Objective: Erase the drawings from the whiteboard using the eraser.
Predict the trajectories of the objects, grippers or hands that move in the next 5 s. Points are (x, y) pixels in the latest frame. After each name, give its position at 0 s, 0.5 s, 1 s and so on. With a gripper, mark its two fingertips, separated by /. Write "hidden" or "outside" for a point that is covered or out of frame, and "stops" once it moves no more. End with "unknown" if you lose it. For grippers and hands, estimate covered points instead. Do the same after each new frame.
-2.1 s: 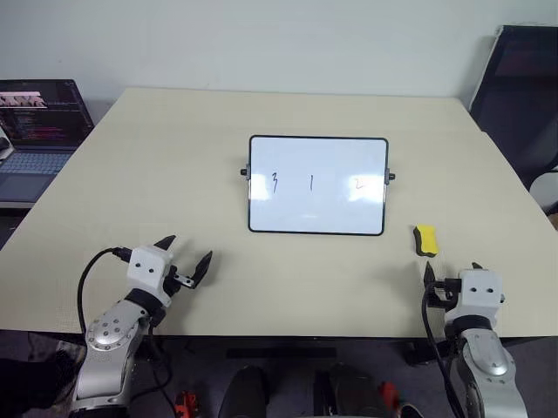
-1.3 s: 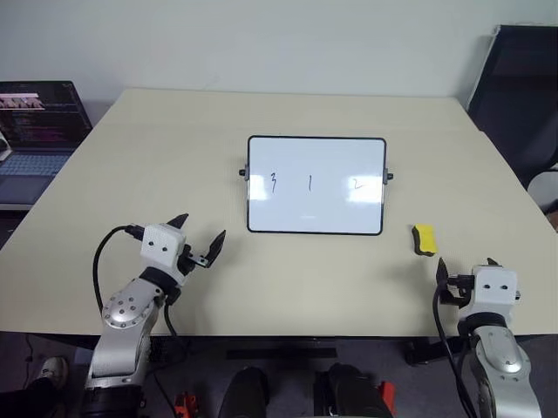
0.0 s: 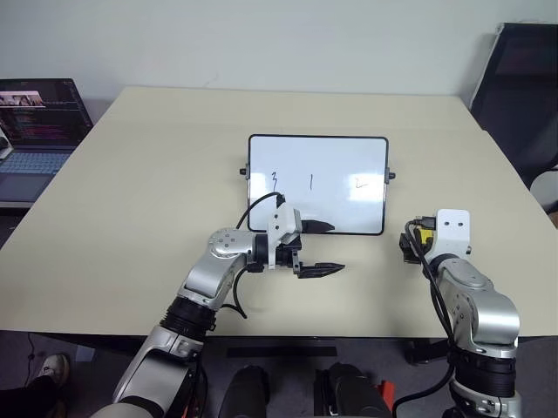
right gripper: (404, 236)/(450, 238) (406, 234)/(452, 238) (413, 236)/(446, 239) (414, 236)/(439, 238) (413, 233)/(439, 236) (415, 229)/(439, 239) (416, 226)/(440, 242) (416, 228)/(438, 240) (410, 229)/(434, 237) stops

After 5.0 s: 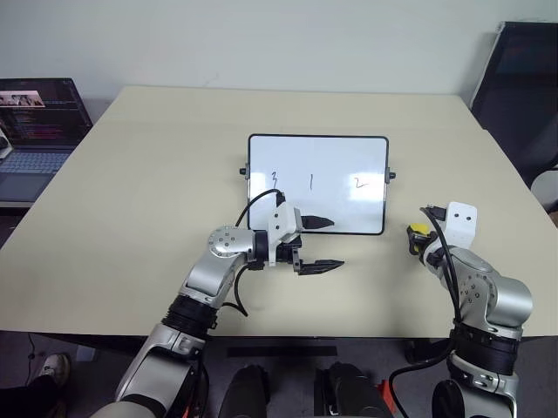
yellow and black eraser: (419, 238) (425, 212) (384, 172) (367, 168) (364, 172) (365, 171) (366, 170) (374, 188) (380, 203) (369, 196) (359, 189)
left gripper: (334, 223)/(344, 262) (324, 208)/(339, 244) (313, 185)/(337, 212) (314, 181)/(338, 208) (312, 179)/(336, 207) (312, 178)/(336, 207) (312, 178)/(336, 206) (311, 178)/(335, 207) (308, 180)/(332, 209) (292, 187)/(319, 212) (276, 195)/(305, 216)
right gripper: (409, 230)/(432, 234) (413, 205)/(437, 208) (374, 171)/(395, 169) (357, 168)/(378, 164) (354, 172)/(375, 169) (355, 172)/(376, 168) (356, 172)/(378, 168) (364, 189)/(385, 186) (370, 204)/(391, 200) (359, 198)/(380, 192) (348, 191)/(368, 184)

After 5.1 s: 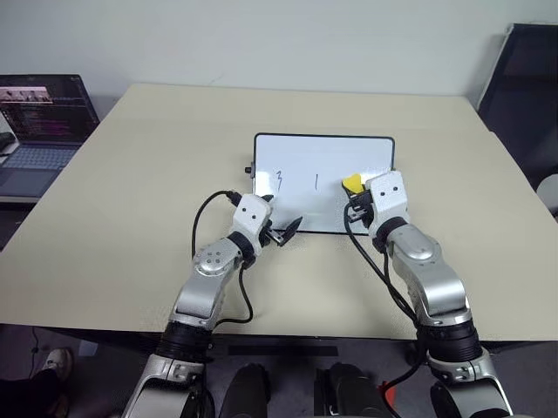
yellow and black eraser: (357, 187) (342, 178) (321, 165) (321, 183) (335, 200) (344, 200) (327, 191) (311, 182) (290, 169) stops
left gripper: (273, 196)/(303, 217) (270, 194)/(300, 215) (270, 191)/(300, 212) (269, 191)/(299, 212) (268, 192)/(298, 212) (265, 192)/(295, 211) (261, 191)/(291, 210) (257, 190)/(288, 208) (252, 189)/(284, 207) (249, 190)/(280, 208) (245, 192)/(276, 209)
right gripper: (346, 190)/(366, 182) (332, 181)/(352, 173) (311, 170)/(330, 161) (313, 188)/(331, 178) (327, 205)/(345, 195) (335, 205)/(353, 195) (318, 196)/(336, 186) (301, 186)/(320, 176) (281, 174)/(300, 163) stops

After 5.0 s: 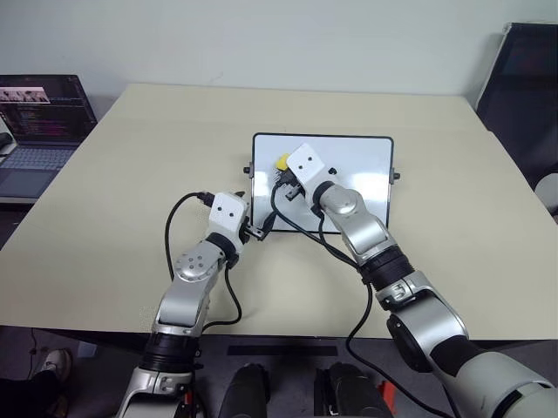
yellow and black eraser: (288, 165) (292, 162) (306, 168) (304, 170) (290, 167) (283, 176) (292, 188) (284, 169) (276, 181) (280, 174) (282, 185)
left gripper: (245, 192)/(276, 209) (245, 191)/(277, 208) (247, 191)/(279, 208) (248, 191)/(281, 208) (245, 191)/(278, 208) (240, 192)/(274, 209) (237, 194)/(270, 210) stops
right gripper: (280, 172)/(296, 160) (284, 169)/(300, 157) (297, 174)/(315, 163) (295, 175)/(314, 164) (283, 173)/(299, 161) (277, 184)/(292, 170) (285, 196)/(300, 183) (279, 178)/(293, 164) (270, 190)/(284, 175) (275, 183)/(288, 168) (277, 194)/(290, 179)

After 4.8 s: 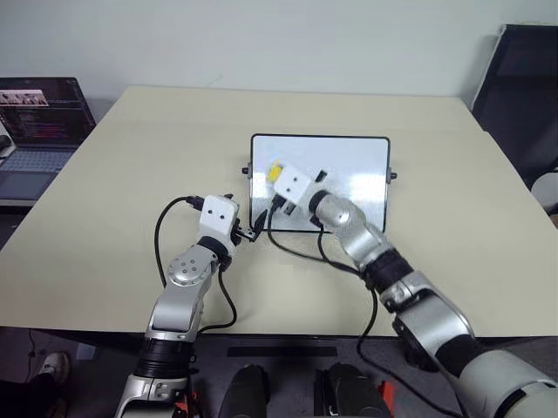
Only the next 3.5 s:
yellow and black eraser: (280, 176) (285, 199) (354, 179) (420, 208) (425, 230) (419, 229) (421, 232) (421, 233)
left gripper: (233, 194)/(267, 209) (239, 192)/(272, 207) (278, 191)/(305, 216) (333, 206)/(346, 242) (348, 217)/(353, 257) (347, 218)/(350, 258) (346, 217)/(350, 257) (337, 210)/(342, 250)
right gripper: (275, 185)/(288, 170) (280, 208)/(294, 193) (347, 186)/(366, 175) (410, 211)/(431, 204) (415, 232)/(436, 227) (409, 231)/(431, 226) (408, 232)/(436, 227) (408, 228)/(451, 225)

